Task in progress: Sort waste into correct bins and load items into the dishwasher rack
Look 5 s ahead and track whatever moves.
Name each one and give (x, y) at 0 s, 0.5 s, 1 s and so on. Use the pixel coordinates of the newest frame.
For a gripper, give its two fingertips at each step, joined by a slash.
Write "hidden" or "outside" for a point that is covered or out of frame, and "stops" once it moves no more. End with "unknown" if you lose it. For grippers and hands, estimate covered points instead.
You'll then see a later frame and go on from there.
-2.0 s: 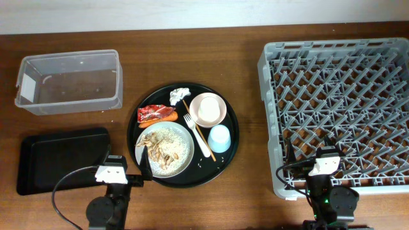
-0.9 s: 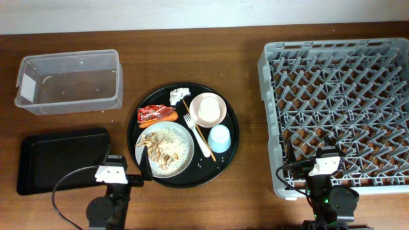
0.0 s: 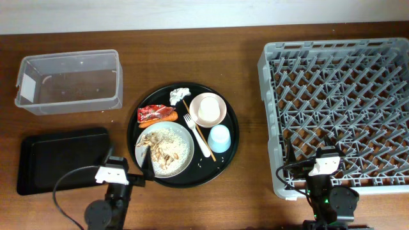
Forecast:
robot's left gripper: (114, 142)/(148, 146) (152, 145)/(178, 171) (155, 124)/(180, 146) (168, 129)/(200, 141) (177, 145)/(205, 155) (180, 150)/(200, 156) (180, 154)/(195, 158) (186, 156)/(200, 161) (185, 160)/(195, 164) (190, 160)/(191, 161) (190, 157)/(190, 157)

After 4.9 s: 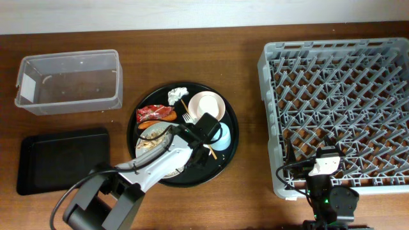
grey plate: (164, 149) (164, 142) (147, 133) (117, 133) (86, 142) (78, 141) (71, 141) (69, 142) (69, 136) (64, 136) (61, 137)
rice and food scraps: (164, 149) (162, 142) (144, 133) (115, 135) (85, 149) (76, 158) (67, 166) stops
robot's left gripper: (190, 159)/(190, 159) (190, 149)/(190, 149) (185, 144)/(185, 144) (143, 126)/(143, 126) (100, 120)/(100, 120) (78, 119)/(78, 119) (76, 121)/(76, 121) (68, 123)/(68, 123) (59, 121)/(59, 121) (55, 123)/(55, 123) (51, 120)/(51, 120)

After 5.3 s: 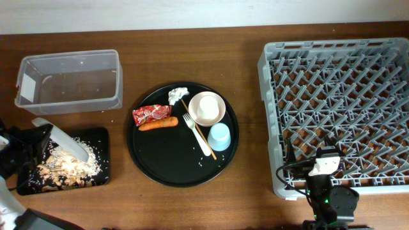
grey plate: (61, 139) (81, 127) (101, 116) (134, 121) (167, 145) (169, 153) (171, 154) stops
robot's left gripper: (52, 126)/(52, 126) (51, 120)/(51, 120) (57, 115)/(57, 115) (154, 115)/(154, 115) (196, 146)/(196, 146) (188, 152)/(198, 153) (180, 123)/(191, 124) (149, 107)/(170, 105) (151, 121)/(179, 108) (153, 128)/(169, 108) (154, 129)/(164, 115)

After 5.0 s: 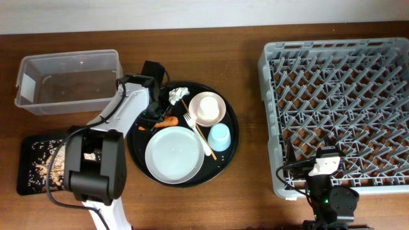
grey plate: (174, 155) (174, 155) (172, 155) (175, 162) stops
orange carrot: (158, 124) (159, 124) (160, 123) (160, 124) (147, 128) (131, 132) (101, 143) (71, 155) (72, 160) (74, 165) hidden
robot's left gripper: (154, 129)/(164, 115) (155, 128)/(162, 118) (156, 127)/(162, 118) (157, 126)/(161, 121) (155, 120)/(158, 115) (143, 128)/(147, 124) (88, 141)/(90, 135) (67, 162)/(69, 153) (69, 164)/(75, 143) (132, 109)/(156, 91) (149, 105)/(174, 90)

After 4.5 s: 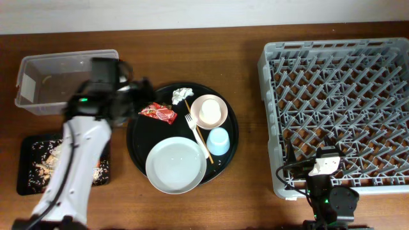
red wrapper: (157, 111) (157, 111) (157, 111) (159, 114) (160, 108) (123, 87) (89, 87) (82, 95) stops
robot's left gripper: (132, 109)/(156, 91) (149, 105)/(174, 90) (152, 113)/(168, 100) (158, 111)/(161, 108) (159, 101)/(159, 101) (122, 67)/(122, 67) (71, 84)/(84, 56) (157, 67)/(177, 58) (166, 83)/(187, 79) (171, 95)/(190, 92) (169, 95)/(188, 92)

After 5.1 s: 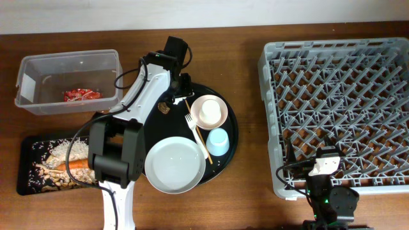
crumpled white tissue: (182, 95) (183, 95) (183, 85) (133, 71) (93, 77) (84, 93) (78, 103) (78, 103) (78, 103) (78, 103) hidden
robot's left gripper: (169, 95)/(188, 92) (171, 97)/(187, 94) (178, 96)/(178, 96) (137, 60)/(137, 60) (67, 89)/(89, 65) (113, 65)/(141, 51) (151, 105)/(179, 95) (158, 113)/(177, 105) (160, 107)/(174, 101) (164, 106)/(169, 103) (133, 105)/(138, 102)

